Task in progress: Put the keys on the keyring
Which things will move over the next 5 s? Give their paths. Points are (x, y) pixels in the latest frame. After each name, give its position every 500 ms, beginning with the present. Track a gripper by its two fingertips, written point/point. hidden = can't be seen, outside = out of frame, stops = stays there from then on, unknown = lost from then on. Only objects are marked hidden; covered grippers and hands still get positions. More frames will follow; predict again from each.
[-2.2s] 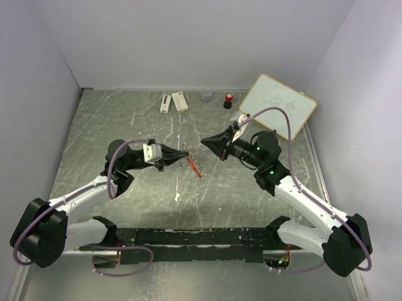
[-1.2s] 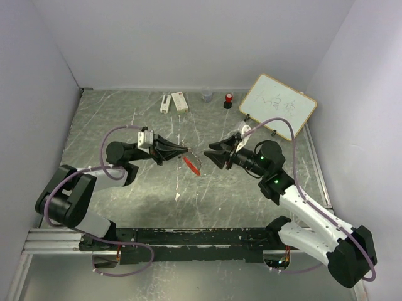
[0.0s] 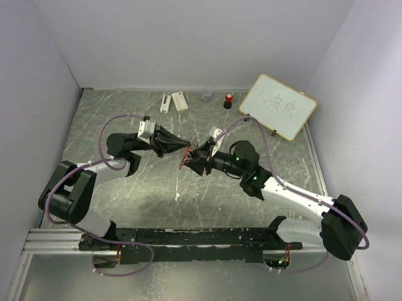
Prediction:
metal keyring with red handle: (188, 154) (190, 154) (191, 156) (193, 157) (194, 157) (192, 158) (191, 159) (193, 161) (192, 160) stops
key with red tag: hidden (193, 148) (191, 150) (193, 150) (197, 150) (203, 148) (208, 145) (199, 151) (197, 150) (198, 148) (204, 144)
robot's right gripper: (182, 162)/(185, 155) (189, 156)/(194, 148) (192, 157)/(197, 149) (189, 155)/(193, 149) (195, 153)/(195, 152) (203, 151)/(204, 151) (206, 149)/(206, 148) (198, 155)/(198, 154) (197, 156)/(197, 155) (196, 152)/(197, 151) (203, 148)/(204, 147)

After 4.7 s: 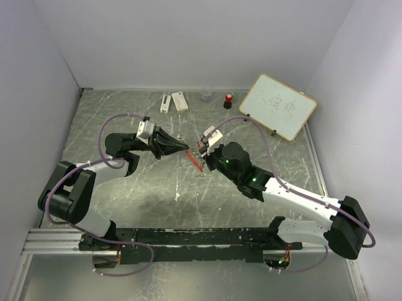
metal keyring with red handle: (194, 158) (189, 158) (189, 160) (185, 160) (189, 160) (191, 160) (189, 160) (186, 159) (187, 164) (187, 168) (187, 168)
key with red tag: (200, 145) (207, 142) (200, 150) (195, 153) (194, 150) (196, 148) (199, 147) (203, 151) (203, 174) (187, 194) (187, 194)
robot's left gripper: (188, 148)/(188, 148) (188, 148)/(188, 148) (189, 148)/(189, 148) (189, 147)/(189, 147) (189, 147)/(189, 147) (188, 147)/(188, 147) (188, 147)/(188, 147) (187, 146)/(187, 146) (184, 152)/(184, 152) (184, 155)/(184, 155) (185, 156)/(185, 156)
robot's right gripper: (200, 150)/(201, 149) (207, 146)/(207, 146) (199, 154)/(200, 153) (193, 158)/(194, 157) (194, 153)/(195, 153) (199, 151)/(200, 150) (200, 151)/(200, 151) (204, 156)/(204, 156) (205, 175)/(211, 172) (205, 177)/(216, 171) (198, 158)/(210, 150)

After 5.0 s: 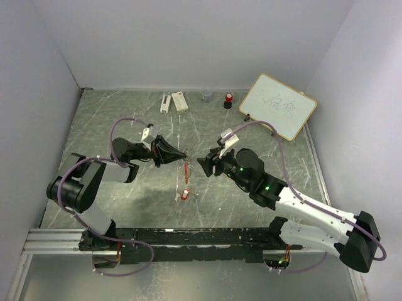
metal keyring with red handle: (187, 168) (189, 171) (187, 176) (190, 168) (185, 186) (180, 185) (180, 186) (177, 187) stops
robot's left gripper: (185, 156)/(185, 156) (187, 158)/(187, 158) (188, 165)/(188, 165) (193, 155)/(193, 155) (190, 137)/(188, 149) (171, 133)/(180, 139) (151, 149)/(165, 148) (143, 156)/(158, 152) stops
robot's right gripper: (198, 158)/(209, 150) (192, 158)/(200, 151) (196, 155)/(204, 148) (195, 162)/(209, 150) (207, 157)/(223, 148) (200, 169)/(217, 160) (175, 169)/(186, 160) (165, 185)/(171, 177) (164, 188)/(168, 182) (173, 168)/(175, 167) (167, 170)/(174, 163)

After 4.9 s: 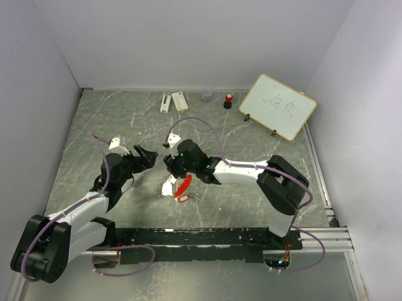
robot's left gripper: (140, 157)/(155, 153) (140, 157)/(154, 153) (139, 157)/(153, 153) (139, 158)/(153, 153) (138, 158)/(153, 154) (138, 158)/(153, 154) (138, 158)/(153, 154) (152, 156)/(164, 156) (151, 151)/(163, 151) (142, 154)/(156, 151) (139, 156)/(153, 152)
robot's right gripper: (168, 169)/(175, 162) (166, 178)/(172, 171) (164, 176)/(169, 170) (171, 168)/(175, 164) (170, 169)/(174, 165) (172, 169)/(173, 168) (175, 166)/(176, 165) (177, 156)/(178, 155) (175, 164)/(181, 159) (172, 176)/(179, 169) (167, 177)/(172, 171)

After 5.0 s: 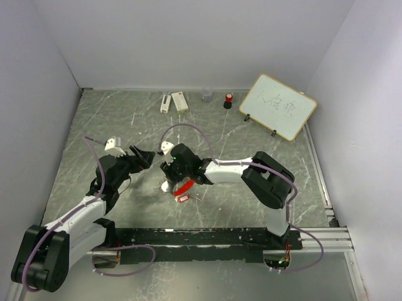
metal keyring with red handle: (177, 185) (179, 182) (174, 163) (174, 162) (174, 163) (174, 164) (175, 158) (177, 158) (179, 162) (179, 167) (177, 173)
black-headed key: hidden hidden hidden hidden hidden (199, 176) hidden hidden hidden hidden (189, 183)
robot's left gripper: (139, 156)/(153, 152) (138, 156)/(152, 153) (156, 155)/(166, 157) (166, 154)/(171, 160) (171, 160)/(175, 163) (177, 157)/(178, 159) (174, 150)/(175, 152) (175, 151)/(176, 153) (181, 157)/(181, 159) (182, 160)/(181, 162) (183, 162)/(182, 165)
robot's right gripper: (167, 177)/(172, 171) (174, 169)/(174, 169) (179, 155)/(179, 154) (180, 153)/(180, 152) (180, 154)/(180, 153) (178, 156)/(178, 155) (184, 155)/(188, 151) (194, 157)/(200, 153) (191, 157)/(196, 152) (186, 162)/(190, 157) (189, 156)/(190, 155)

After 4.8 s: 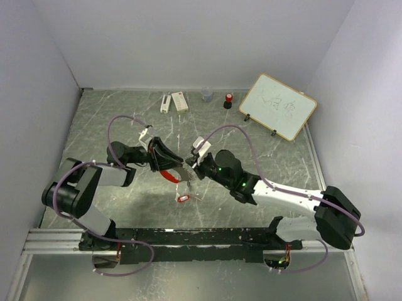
metal keyring with red handle: (177, 174) (177, 171) (177, 169) (177, 166) (177, 166) (181, 164) (185, 159) (186, 157) (183, 160) stops
black-headed key: (189, 184) (190, 182) (192, 180) (193, 179) hidden (191, 182) hidden hidden (198, 182) (203, 182) (204, 179)
robot's left gripper: (183, 162)/(182, 165) (183, 161)/(182, 164) (184, 156)/(183, 159) (184, 154)/(184, 157) (184, 154)/(184, 157) (184, 152)/(184, 156) (172, 130)/(175, 149) (176, 138)/(178, 153) (184, 144)/(183, 160) (190, 155)/(189, 161) (191, 152)/(187, 166)
robot's right gripper: (186, 160)/(186, 159) (187, 158)/(195, 149) (187, 163)/(196, 153) (189, 166)/(199, 154) (185, 169)/(194, 157) (181, 164)/(181, 163) (193, 159)/(193, 158) (193, 159)/(194, 158) (190, 163)/(191, 162) stops

